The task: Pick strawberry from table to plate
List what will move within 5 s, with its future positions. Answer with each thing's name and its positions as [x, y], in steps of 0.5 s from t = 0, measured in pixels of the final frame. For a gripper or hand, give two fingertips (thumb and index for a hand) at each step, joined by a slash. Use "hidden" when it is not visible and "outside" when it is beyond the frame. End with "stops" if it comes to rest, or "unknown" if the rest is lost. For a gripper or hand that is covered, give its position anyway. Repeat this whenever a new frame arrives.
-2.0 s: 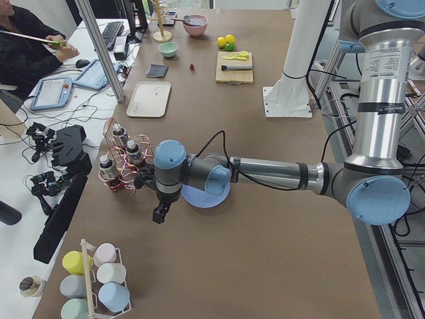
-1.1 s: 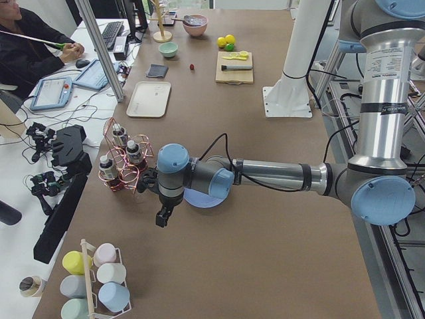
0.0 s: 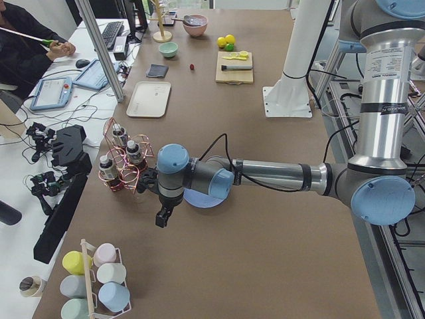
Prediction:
blue plate: [206, 186] [206, 186] [206, 186] [206, 186] [206, 186] [206, 186] [206, 186] [206, 186] [206, 186] [205, 185] [201, 177]
reacher stick with green handle: [19, 34] [16, 27] [14, 20] [34, 26] [54, 31] [71, 36] stops
human hand on the left: [63, 45]/[69, 50] [42, 49]/[48, 55] [22, 53]/[28, 60] [29, 54]/[35, 60] [36, 55]/[42, 60] [41, 56]/[47, 59] [38, 56]/[44, 60] [35, 56]/[41, 60] [35, 58]/[42, 64] stops
human hand on the right: [67, 44]/[72, 52] [41, 39]/[46, 46] [16, 34]/[19, 41] [27, 41]/[31, 48] [38, 48]/[42, 55] [45, 53]/[50, 60] [39, 51]/[44, 58] [32, 49]/[38, 57] [38, 54]/[43, 61] [43, 59]/[48, 66] [43, 59]/[48, 66]
robot's left gripper: [164, 224]/[176, 204] [164, 224]/[176, 204] [163, 222]/[175, 202] [161, 218]/[175, 200] [158, 212]/[172, 194] [160, 203]/[172, 185] [170, 206]/[179, 187] [179, 211]/[186, 193] [183, 211]/[190, 194] [187, 204]/[190, 198] [191, 199]/[191, 198]
robot's right gripper: [206, 1]/outside [206, 1]/outside [207, 1]/outside [207, 1]/outside [205, 3]/outside [199, 12]/[199, 7] [198, 19]/[198, 15] [198, 25]/[199, 21] [198, 29]/[199, 25] stops

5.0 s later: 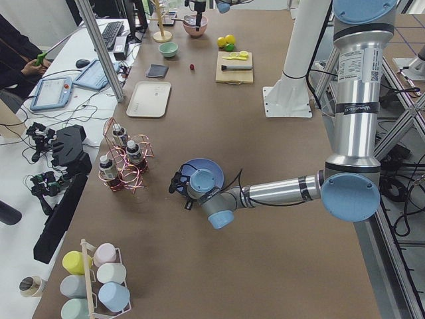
blue plate: [201, 179] [200, 156] [199, 133] [197, 111] [202, 100] [211, 97] [216, 96] stops
robot's left gripper: [190, 199]/[191, 199] [196, 183]/[196, 182] [187, 151]/[187, 150] [190, 127]/[190, 127] [206, 110]/[206, 110] [216, 107]/[216, 107] [217, 109]/[217, 109] [210, 111]/[210, 99] [195, 111]/[197, 98] [189, 112]/[191, 98] [188, 113]/[191, 99]
robot's right gripper: [198, 32]/[199, 27] [197, 33]/[198, 29] [194, 38]/[196, 34] [192, 46]/[194, 41] [192, 51]/[194, 46] [193, 54]/[195, 49] [194, 58]/[197, 53] [195, 59]/[197, 54] [194, 65]/[196, 59] [191, 68]/[194, 61] [191, 70]/[193, 63]

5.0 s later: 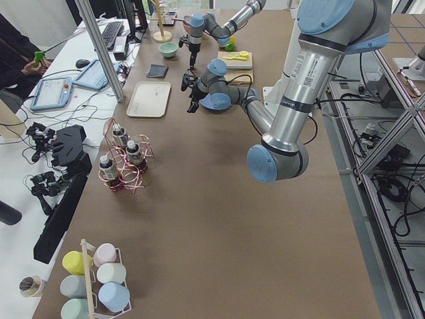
red strawberry: [192, 67] [191, 67] [190, 65] [196, 70] [210, 82] [213, 88] [212, 93] [211, 97] stops
robot's left gripper: [188, 113]/[191, 99] [188, 113]/[190, 100] [180, 119]/[182, 105] [170, 143]/[175, 129] [172, 177]/[179, 161] [173, 194]/[181, 177] [172, 194]/[180, 177] [171, 194]/[179, 178] [171, 195]/[180, 178] [168, 201]/[178, 183] [160, 209]/[173, 191]
robot's right gripper: [191, 70]/[193, 63] [190, 68]/[191, 65] [186, 64]/[187, 62] [195, 70]/[195, 68] [210, 84]/[210, 81] [214, 94]/[213, 91] [211, 101]/[211, 97] [212, 98]/[212, 91] [204, 74]/[204, 66] [195, 36]/[195, 28] [204, 8]/[203, 2]

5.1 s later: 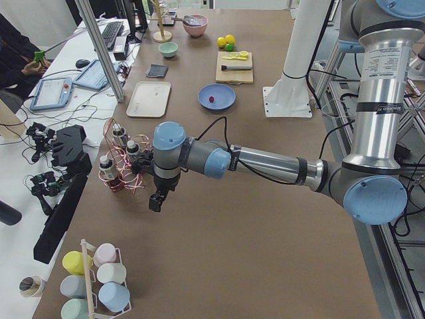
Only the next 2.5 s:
human hand on the left: [35, 62]/[41, 68] [34, 61]/[41, 67] [33, 60]/[41, 66] [33, 57]/[43, 63] [37, 58]/[47, 62] [41, 58]/[49, 62]
human hand on the right: [43, 59]/[48, 66] [46, 52]/[50, 60] [48, 45]/[53, 53] [48, 47]/[53, 55] stops
robot's left gripper: [158, 210]/[171, 191] [158, 218]/[172, 198] stops

